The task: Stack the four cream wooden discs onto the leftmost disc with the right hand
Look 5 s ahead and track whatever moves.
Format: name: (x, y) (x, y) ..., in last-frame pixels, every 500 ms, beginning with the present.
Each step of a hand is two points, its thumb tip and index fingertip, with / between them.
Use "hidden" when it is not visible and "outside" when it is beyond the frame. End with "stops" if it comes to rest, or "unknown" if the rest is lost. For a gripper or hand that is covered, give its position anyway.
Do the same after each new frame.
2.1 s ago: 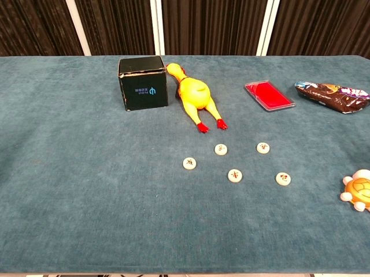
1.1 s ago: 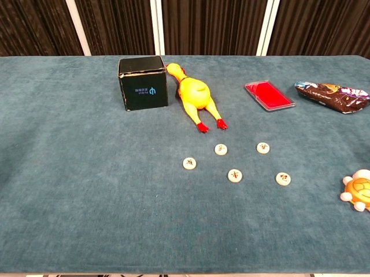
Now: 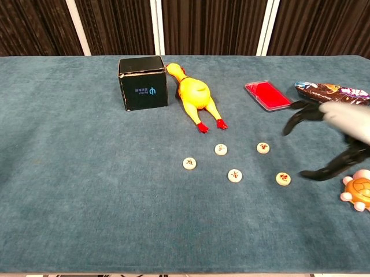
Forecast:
cream wooden disc: (235, 176) (235, 176) (235, 176) (235, 176) (235, 175) (234, 173) (220, 163) (189, 155) (181, 158) (185, 160) (189, 161)
right robot hand: (301, 174)/(284, 134) (257, 181)/(247, 152) (237, 181)/(231, 159) (234, 184)/(230, 166) (234, 182)/(231, 168) (232, 181)/(229, 166) (218, 170)/(215, 157) (187, 163)/(184, 150) (179, 165)/(176, 152) (183, 167)/(180, 155) (187, 167)/(184, 155)

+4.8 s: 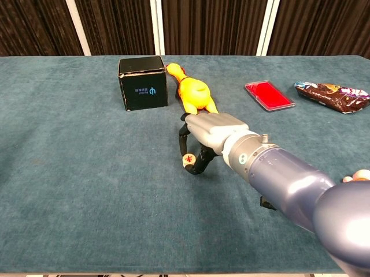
right robot hand: (187, 167)/(184, 155) (187, 168)/(184, 156) (187, 168)/(183, 155) (188, 167)/(183, 154) (191, 166)/(187, 152) (194, 167)/(189, 153) (203, 161)/(198, 148) (213, 155)/(209, 143) (220, 155)/(215, 144) (222, 155)/(218, 144) (223, 155)/(219, 143)

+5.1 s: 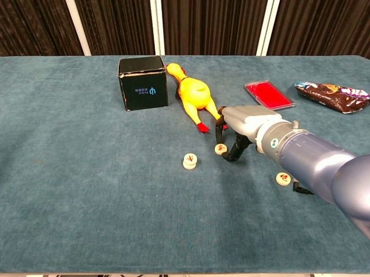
cream wooden disc: (221, 149) (219, 150) (215, 147) (202, 146) (193, 150) (192, 153) (192, 156) stops
right robot hand: (223, 155)/(220, 143) (222, 155)/(218, 143) (218, 152)/(214, 141) (204, 151)/(200, 139) (196, 156)/(192, 143) (194, 158)/(190, 146) (195, 162)/(190, 149) (194, 162)/(190, 150) (194, 163)/(188, 149) (205, 157)/(200, 144) (246, 156)/(239, 143)

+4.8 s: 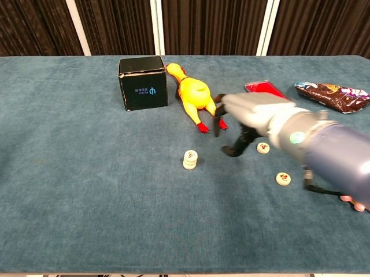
cream wooden disc: (283, 179) (283, 179) (283, 179) (283, 179) (283, 181) (282, 182) (269, 164) (234, 139) (203, 141) (195, 148) (194, 152)
right robot hand: (223, 148)/(217, 136) (280, 168)/(272, 153) (299, 179)/(291, 163) (294, 188)/(287, 171) (289, 189)/(283, 173) (286, 189)/(281, 175) (273, 171)/(268, 157) (237, 146)/(233, 132) (206, 146)/(202, 134) (198, 153)/(194, 141) (197, 157)/(194, 145)

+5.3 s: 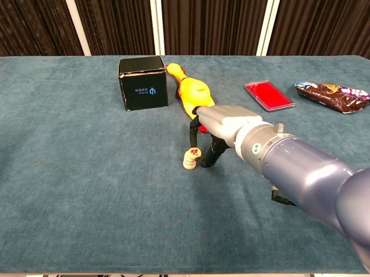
cream wooden disc: hidden hidden hidden (263, 148) (263, 148) (263, 148) (263, 149) (262, 150) (251, 142) (216, 136) (195, 141)
right robot hand: (197, 159)/(194, 147) (195, 160)/(191, 147) (202, 152)/(198, 139) (230, 143)/(223, 129) (267, 147)/(260, 133) (271, 154)/(265, 140) (266, 156)/(262, 143) (263, 156)/(260, 144) (252, 148)/(248, 136) (217, 142)/(212, 130) (196, 148)/(191, 136)

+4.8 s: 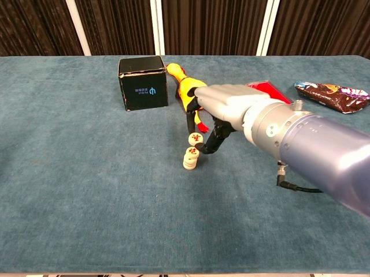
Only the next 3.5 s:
cream wooden disc: (196, 139) (194, 145) (191, 147) (188, 149) (190, 150) stops
right robot hand: (197, 145)/(191, 133) (195, 152)/(190, 139) (192, 154)/(187, 141) (189, 156)/(184, 143) (191, 156)/(187, 144) (192, 157)/(186, 143) (208, 143)/(198, 124) (264, 100)/(240, 64)

